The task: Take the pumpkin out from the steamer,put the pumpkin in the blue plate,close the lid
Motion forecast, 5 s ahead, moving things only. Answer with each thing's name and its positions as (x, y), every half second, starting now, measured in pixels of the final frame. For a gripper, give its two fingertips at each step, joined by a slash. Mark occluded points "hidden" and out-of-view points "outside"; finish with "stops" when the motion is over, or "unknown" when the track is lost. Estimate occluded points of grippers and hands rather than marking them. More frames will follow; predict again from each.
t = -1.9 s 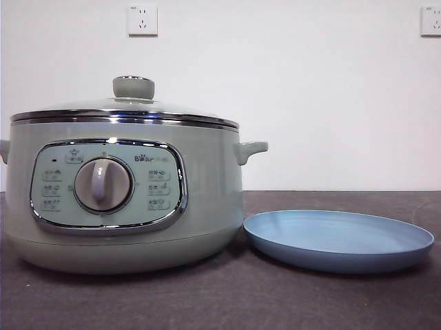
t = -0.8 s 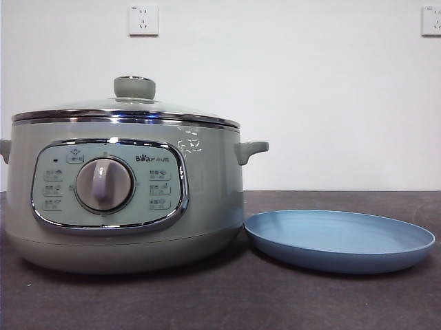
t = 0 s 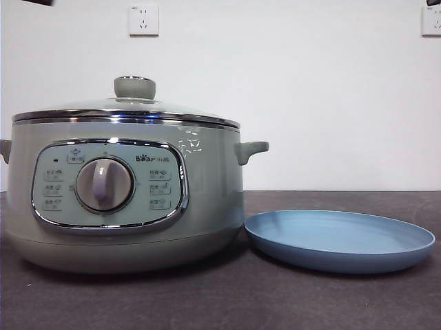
glass steamer lid: (127, 109) (127, 109) (125, 106) (114, 87) (55, 1) hidden hidden hidden hidden hidden (48, 6)
orange pumpkin: hidden hidden hidden hidden hidden hidden hidden hidden hidden (224, 78) (339, 73)
left gripper: (51, 3)/(55, 0) (108, 75)/(144, 57) (119, 90)/(157, 78) (117, 87)/(150, 82) outside outside outside outside outside outside outside
right gripper: (427, 0)/(429, 4) (429, 0)/(431, 11) (429, 0)/(431, 15) (403, 0)/(412, 23) (234, 5)/(284, 59) (137, 48)/(195, 85) (98, 149)/(152, 152) (105, 186)/(153, 188) (118, 154)/(168, 156) (190, 74)/(247, 76) (303, 70)/(364, 69)

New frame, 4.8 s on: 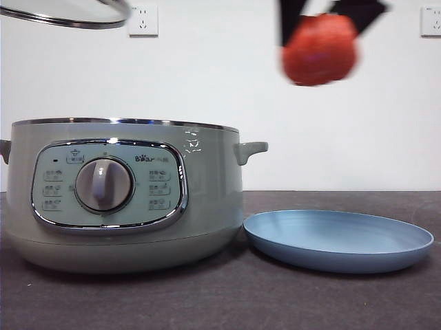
glass steamer lid: (41, 7) (59, 3) (59, 3) (59, 3) (59, 3) (73, 11) (103, 66) (126, 105) (127, 110) stops
orange pumpkin: (319, 49) (373, 113) (338, 176) (342, 218) (345, 222) stops
left gripper: outside outside outside outside outside outside (99, 41)/(134, 40) (121, 94)/(155, 91) (111, 91)/(143, 87) (73, 59)/(98, 51) (14, 24)/(20, 17)
right gripper: (285, 45)/(342, 45) (334, 113)/(400, 110) (303, 173)/(364, 169) (306, 218)/(365, 210) (301, 219)/(370, 214) (299, 131)/(365, 143) (319, 36)/(384, 59) (331, 25)/(397, 47) (336, 24)/(396, 43) (360, 20)/(390, 30) (395, 38)/(401, 44)

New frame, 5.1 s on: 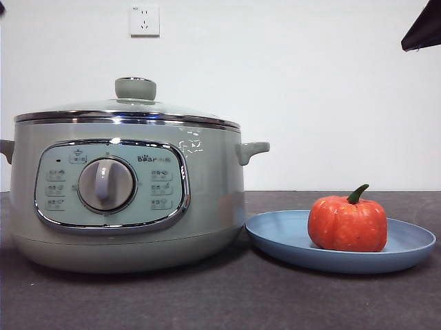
right gripper: (402, 43)/(404, 49) (402, 44)/(405, 49) (402, 44)/(405, 49) (402, 44)/(405, 49) (402, 44)/(405, 49) (402, 44)/(405, 49) (402, 44)/(405, 49) (411, 36)/(413, 42) (436, 14)/(438, 20) outside outside

